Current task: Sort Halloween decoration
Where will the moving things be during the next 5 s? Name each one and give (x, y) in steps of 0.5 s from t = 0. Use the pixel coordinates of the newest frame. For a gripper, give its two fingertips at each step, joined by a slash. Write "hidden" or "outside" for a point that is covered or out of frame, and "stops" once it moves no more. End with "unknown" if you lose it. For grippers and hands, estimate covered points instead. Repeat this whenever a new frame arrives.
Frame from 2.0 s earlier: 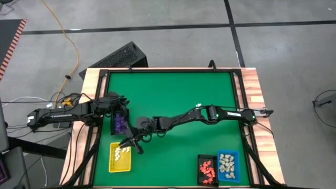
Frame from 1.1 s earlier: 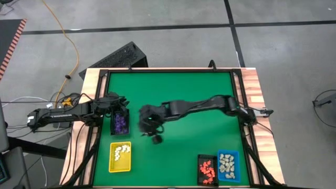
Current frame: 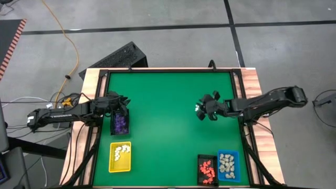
small white ghost decoration: (197, 109) (197, 109) (197, 108) (196, 107) hidden hidden (184, 108) (168, 118) (147, 130) (127, 143) (122, 148)
robot's right gripper: (196, 103)/(199, 100) (198, 105)/(201, 102) (197, 106)/(202, 101) (200, 102)/(205, 98) (202, 102)/(202, 101) (197, 99)/(198, 99) (185, 102)/(186, 101) (163, 114)/(163, 114) (138, 129)/(138, 128) (123, 141)/(123, 140) (121, 154)/(120, 154)

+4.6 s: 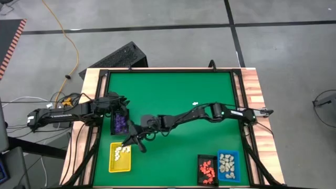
small white ghost decoration: (123, 145) (122, 149) (121, 152) (121, 154) stops
robot's right gripper: (122, 144)/(122, 144) (120, 153)/(120, 152) (120, 151)/(119, 149) (121, 151)/(119, 147) (142, 131)/(140, 126) (186, 101)/(186, 96) (203, 98)/(204, 93) (200, 103)/(202, 99) (197, 101)/(201, 95) (196, 101)/(200, 95) (193, 102)/(197, 96)

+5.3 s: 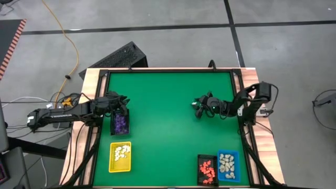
small white ghost decoration: (194, 103) (192, 101) (191, 100) (189, 100) (186, 100) (175, 103) (155, 112) (142, 127) (129, 141) (122, 150) (123, 152)
robot's right gripper: (192, 104)/(195, 99) (192, 105)/(195, 102) (190, 106)/(193, 102) (189, 103)/(191, 99) (189, 102)/(190, 101) (177, 102)/(177, 102) (155, 110)/(155, 110) (136, 127)/(136, 126) (121, 146)/(121, 145) (121, 150)/(120, 148) (122, 151)/(119, 145)

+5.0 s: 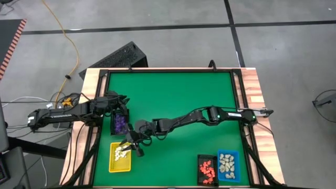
robot's left gripper: (127, 96)/(130, 99) (129, 97)/(131, 99) (131, 96)/(132, 98) (129, 94)/(131, 97) (120, 92)/(121, 95) (129, 99)/(129, 102) (131, 105)/(131, 109) (131, 118)/(130, 122) (132, 113)/(131, 117) stops
robot's right gripper: (122, 151)/(119, 145) (132, 136)/(129, 130) (179, 113)/(176, 106) (206, 102)/(205, 94) (220, 102)/(220, 95) (216, 108)/(216, 102) (210, 113)/(210, 108) (210, 119)/(210, 113) (208, 115)/(209, 109) (207, 111)/(209, 105) (207, 116)/(207, 110)

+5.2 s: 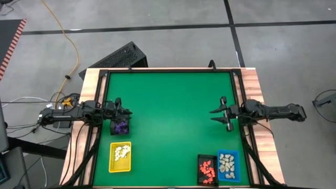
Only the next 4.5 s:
robot's right gripper: (208, 119)/(207, 113) (212, 111)/(212, 105) (209, 112)/(209, 106) stops

